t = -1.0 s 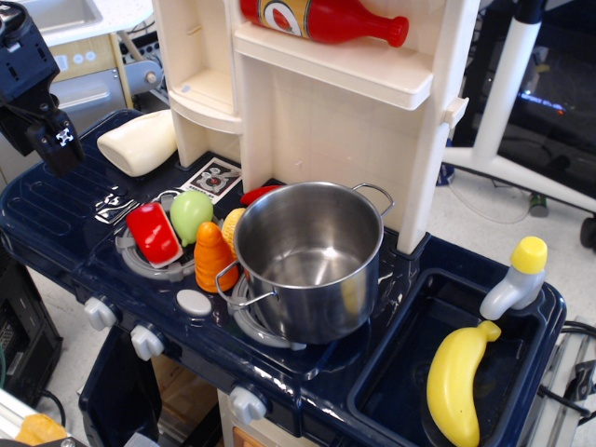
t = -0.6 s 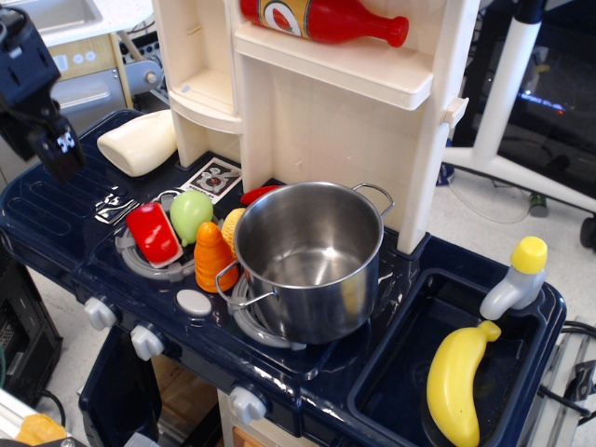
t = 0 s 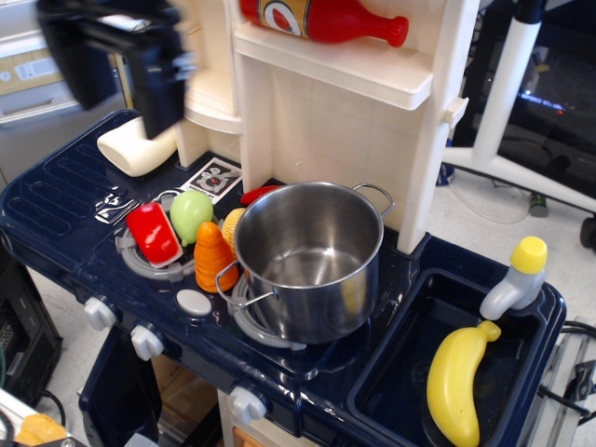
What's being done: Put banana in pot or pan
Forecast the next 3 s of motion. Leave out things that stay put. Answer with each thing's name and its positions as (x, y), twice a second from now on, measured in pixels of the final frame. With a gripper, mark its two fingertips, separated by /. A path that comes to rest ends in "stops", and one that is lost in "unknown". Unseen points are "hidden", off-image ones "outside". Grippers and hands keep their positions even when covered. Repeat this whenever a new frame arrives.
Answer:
yellow toy banana: (456, 382) (456, 382) (456, 382) (456, 382) (456, 382) (456, 381) (467, 360)
black robot gripper: (155, 138)/(90, 108) (399, 224)/(298, 189) (594, 382)/(512, 349) (530, 369)/(428, 336) (485, 394)/(401, 355) (483, 396)/(415, 372) (495, 378)/(427, 363)

